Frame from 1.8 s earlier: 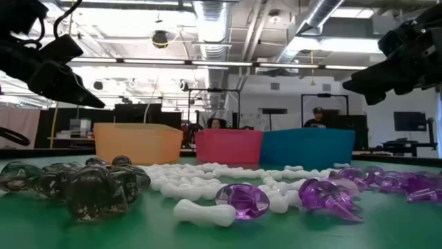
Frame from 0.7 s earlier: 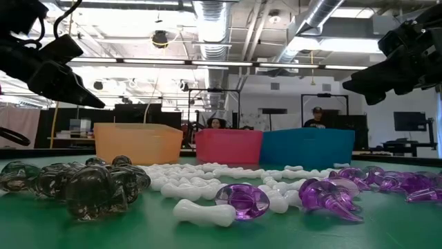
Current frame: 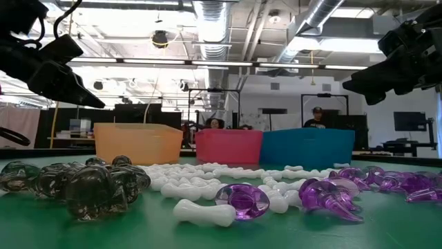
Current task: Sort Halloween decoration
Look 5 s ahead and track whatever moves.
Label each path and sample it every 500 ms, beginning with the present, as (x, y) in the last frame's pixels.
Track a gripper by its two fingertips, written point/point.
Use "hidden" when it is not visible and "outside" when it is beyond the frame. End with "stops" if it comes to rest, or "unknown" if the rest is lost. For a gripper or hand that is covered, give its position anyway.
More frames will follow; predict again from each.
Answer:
robot's left gripper: (101, 105)/(100, 106) (101, 105)/(100, 106) (101, 105)/(100, 105) (101, 105)/(100, 105) (101, 105)/(100, 105) (101, 105)/(100, 105) (101, 105)/(100, 105) (103, 101)/(101, 104) (117, 65)/(116, 56) (117, 67)/(118, 59) (116, 70)/(118, 62)
robot's right gripper: (349, 82)/(341, 90) (349, 82)/(341, 90) (349, 82)/(341, 90) (349, 82)/(341, 90) (349, 82)/(341, 90) (349, 82)/(340, 91) (343, 73)/(339, 89) (341, 67)/(339, 85) (392, 103)/(398, 108) (422, 137)/(434, 134) outside

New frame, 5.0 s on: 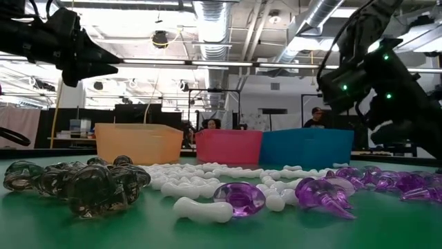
robot's left gripper: (116, 70)/(118, 62) (115, 71)/(118, 65) (114, 73)/(117, 67) (114, 74)/(117, 68) (115, 70)/(118, 62) (115, 70)/(119, 59) (113, 77)/(117, 67) (105, 89)/(112, 79) stops
robot's right gripper: outside outside outside outside outside (390, 154)/(391, 154) (428, 135)/(428, 135) outside outside (432, 170)/(433, 170) outside

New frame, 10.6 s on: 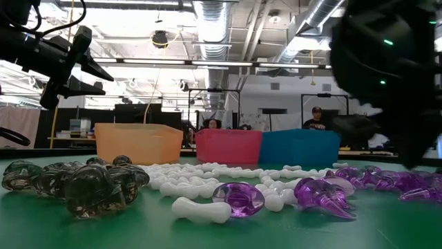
small white ball: hidden (324, 165) (305, 165) (282, 164) (277, 164) stops
robot's left gripper: (104, 89)/(111, 78) (104, 89)/(111, 78) (106, 88)/(113, 78) (107, 87)/(113, 77) (110, 79)/(116, 69) stops
robot's right gripper: (401, 165)/(404, 164) (332, 135)/(334, 134) (340, 113)/(350, 114) (347, 105)/(352, 113) (346, 129)/(354, 135) (339, 152)/(345, 151) (338, 170)/(342, 167) (340, 178)/(342, 177) (332, 160)/(332, 160) (353, 153)/(355, 154) (341, 143)/(342, 148)

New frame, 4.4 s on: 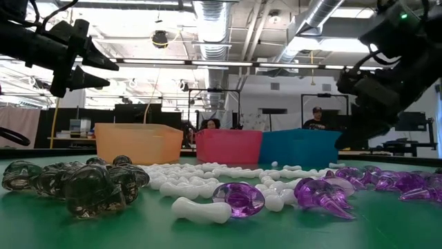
blue plastic bin: (300, 148) (300, 148) (296, 148) (294, 148) (294, 148) (294, 148) (294, 148) (292, 148) (288, 148) (285, 148) (282, 148)
white toy bone: (337, 165) (337, 165) (337, 165) hidden hidden hidden (327, 165) stops
robot's left gripper: (108, 80)/(117, 68) (109, 80)/(117, 68) (109, 81)/(117, 69) (108, 83)/(116, 71) (108, 83)/(116, 71) (108, 83)/(116, 71) (108, 83)/(116, 71) (108, 83)/(116, 71) (108, 85)/(116, 73) (116, 75)/(116, 61) (95, 73)/(95, 73)
robot's right gripper: (339, 150)/(340, 150) (338, 135)/(341, 141) (337, 159)/(338, 162) (334, 169)/(335, 171) (344, 172)/(344, 172) (340, 158)/(340, 158) (308, 112)/(308, 112) (306, 138)/(306, 138) (287, 138)/(287, 138) (255, 107)/(255, 108) (244, 117)/(244, 117)

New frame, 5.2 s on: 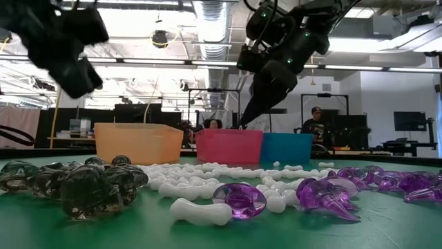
orange plastic bin: (139, 144) (139, 144) (151, 144) (158, 144) (160, 145) stops
pink plastic bin: (229, 146) (229, 146) (223, 146) (223, 146) (223, 146) (222, 146) stops
robot's left gripper: (88, 97)/(88, 97) (115, 140)/(115, 140) (137, 135)/(137, 135) (148, 128)/(148, 128) (154, 123)/(154, 123) (153, 125)/(153, 125) (152, 124)/(152, 124) (146, 144)/(146, 144) (154, 146)/(154, 146) (157, 145)/(157, 145) (151, 105)/(151, 105)
robot's right gripper: (240, 121)/(240, 121) (237, 133)/(237, 133) (224, 127)/(224, 127) (230, 101)/(230, 101) (259, 133)/(259, 133) (230, 136)/(230, 136) (224, 111)/(224, 111) (275, 131)/(275, 131) (307, 123)/(307, 123) (324, 126)/(324, 126) (316, 139)/(316, 139)

